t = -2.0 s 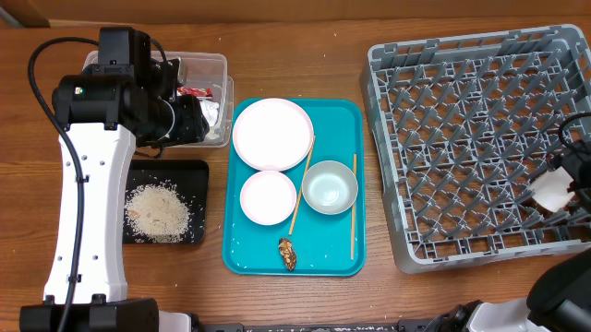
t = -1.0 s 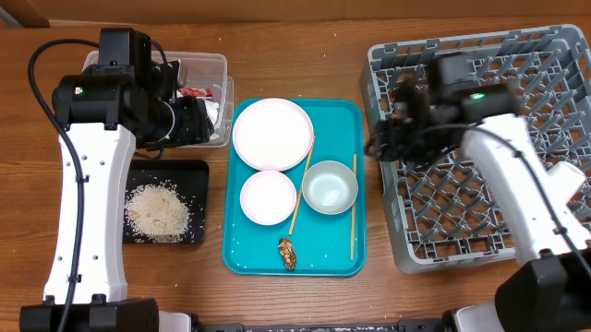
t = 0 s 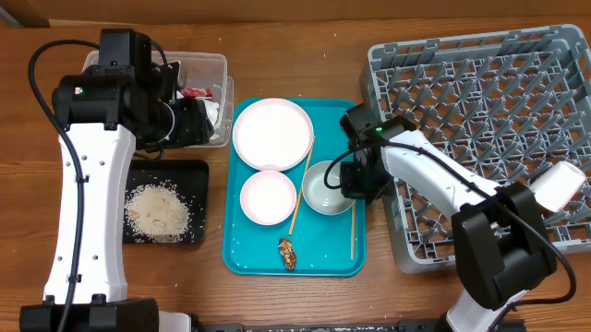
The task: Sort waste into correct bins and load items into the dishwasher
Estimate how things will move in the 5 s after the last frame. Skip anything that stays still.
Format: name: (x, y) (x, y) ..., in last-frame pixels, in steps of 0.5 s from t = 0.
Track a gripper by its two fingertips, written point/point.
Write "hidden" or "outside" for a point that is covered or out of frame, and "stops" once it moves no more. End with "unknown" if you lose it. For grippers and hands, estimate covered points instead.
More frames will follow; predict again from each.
pale grey-green bowl: (329, 187) (341, 141) (460, 66) hidden (539, 87) (526, 101) (513, 115) stops
robot's left gripper: (183, 137)/(212, 131) (182, 136)/(212, 130) (180, 137)/(212, 130) (180, 136)/(212, 130) (179, 136)/(212, 129) (179, 138)/(213, 131) (189, 141)/(223, 136) (240, 199)/(273, 201) (267, 238)/(301, 247) (266, 255)/(292, 263) (278, 257)/(282, 259)
robot's right gripper: (355, 196)/(356, 196) (360, 164)/(360, 164) (502, 73)/(502, 73) outside (571, 99)/(571, 99) (510, 113)/(536, 119) (498, 113)/(549, 139) (483, 128)/(533, 154) stops

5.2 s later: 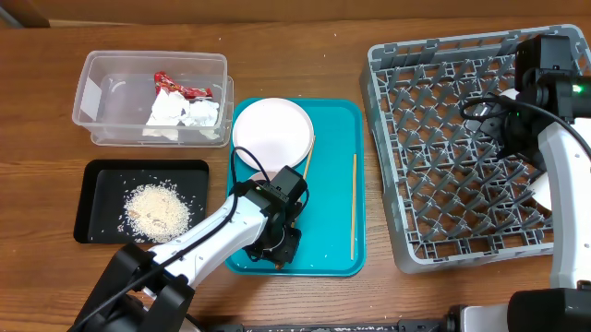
brown food scrap: (279, 255) hidden hidden hidden hidden hidden (139, 196) hidden hidden hidden hidden
small pink bowl: (268, 197) (268, 197) (268, 197) (268, 197) (268, 197) (268, 197) (268, 197) (284, 192) (311, 184) stops
wooden chopstick: (302, 185) (302, 185) (302, 185) (302, 185) (302, 185) (302, 185) (302, 185) (316, 185) (341, 185) (348, 184) (348, 184)
robot's left gripper: (279, 258)/(282, 259) (263, 245)/(265, 245) (193, 199)/(194, 199) (147, 195)/(148, 194) (136, 195)/(153, 182) (195, 162)/(215, 154) (237, 179)/(260, 180) (246, 192)/(262, 193) (289, 186)/(297, 185) (266, 165)/(279, 165) (170, 162)/(207, 149)
robot's right gripper: (481, 128)/(531, 154) (481, 128)/(531, 154) (481, 128)/(531, 154) (481, 128)/(531, 155) (479, 128)/(529, 154) (479, 128)/(529, 154) (479, 128)/(529, 154) (479, 128)/(529, 154) (479, 128)/(529, 154) (437, 122)/(483, 138) (358, 137)/(403, 136)

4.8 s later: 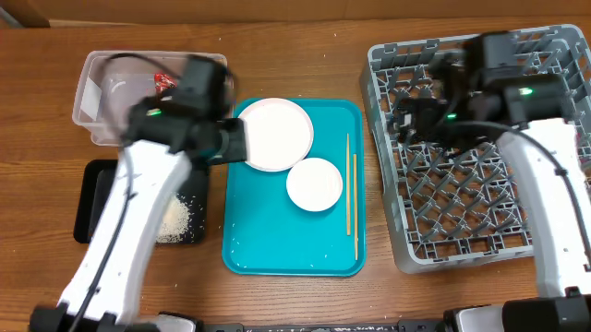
small pink bowl: (314, 184) (314, 184) (314, 184) (309, 185) (311, 187) (328, 147) (421, 55) (526, 38) (528, 64) (498, 78) (483, 86)
robot's left gripper: (217, 151)/(243, 147) (132, 175)/(179, 150) stops
robot's right gripper: (387, 131)/(432, 134) (329, 158)/(368, 155) (325, 187)/(344, 185) (333, 188)/(344, 187) (337, 189)/(341, 189) (348, 172)/(348, 172) (477, 52)/(478, 52) (555, 57)/(556, 57) (531, 86)/(531, 86) (497, 102)/(504, 104) (459, 109)/(477, 114)

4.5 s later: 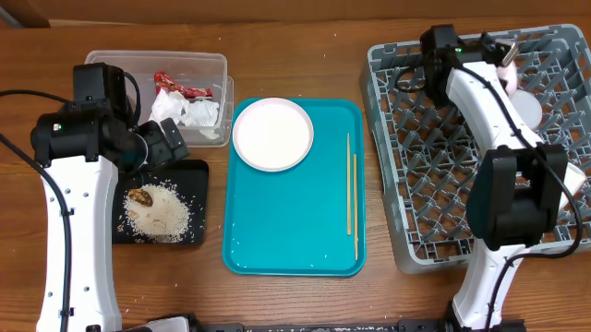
small pink bowl: (499, 77) (484, 86) (470, 94) (466, 96) (466, 96) (466, 96) hidden hidden hidden hidden (466, 96)
pink plate: (272, 135) (272, 135) (272, 135) (272, 135) (279, 146) (321, 107) (422, 55) (440, 69) (429, 88) stops
robot's right gripper: (502, 100)/(506, 101) (463, 112)/(480, 117) (349, 92)/(376, 95) (302, 139)/(328, 138) (321, 153)/(322, 153) (352, 131)/(353, 131) (483, 53)/(483, 53) (472, 89)/(472, 89) (447, 106)/(467, 110) (375, 108)/(398, 111) (329, 177)/(350, 177)

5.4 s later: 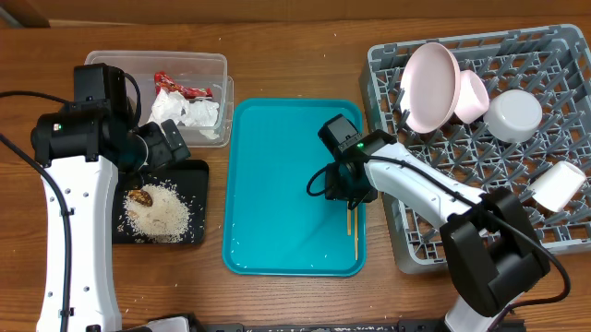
wooden chopstick: (348, 184) (348, 184) (347, 184) (346, 186) (345, 188) (345, 189) (342, 191) (340, 193) stops
wooden chopstick: (356, 207) (355, 207) (353, 208) (353, 208) (353, 208) (352, 209) (348, 211) (345, 213) stops
robot's right gripper: (333, 193)/(353, 194) (337, 202)/(354, 203) (342, 213)/(348, 213) (346, 216)/(346, 216) (354, 180)/(355, 180) (338, 186)/(357, 185) (340, 197)/(353, 196) (342, 201)/(345, 201) (343, 196)/(345, 196) (334, 194)/(341, 193) (331, 194)/(340, 194)

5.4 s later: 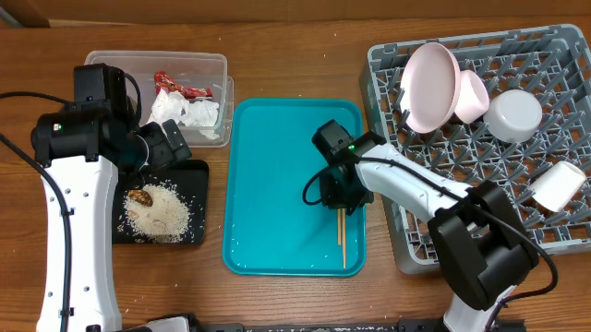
wooden chopstick: (338, 195) (337, 195) (336, 195) (336, 195) (346, 180) (358, 156) hidden hidden hidden hidden hidden
robot's right gripper: (334, 204)/(344, 203) (332, 204)/(342, 204) (331, 211)/(342, 210) (338, 217)/(340, 217) (340, 208)/(340, 208) (396, 158)/(396, 158) (406, 173)/(415, 172) (394, 151)/(407, 150) (344, 174)/(360, 171) (338, 209)/(354, 206) (344, 210)/(345, 210)

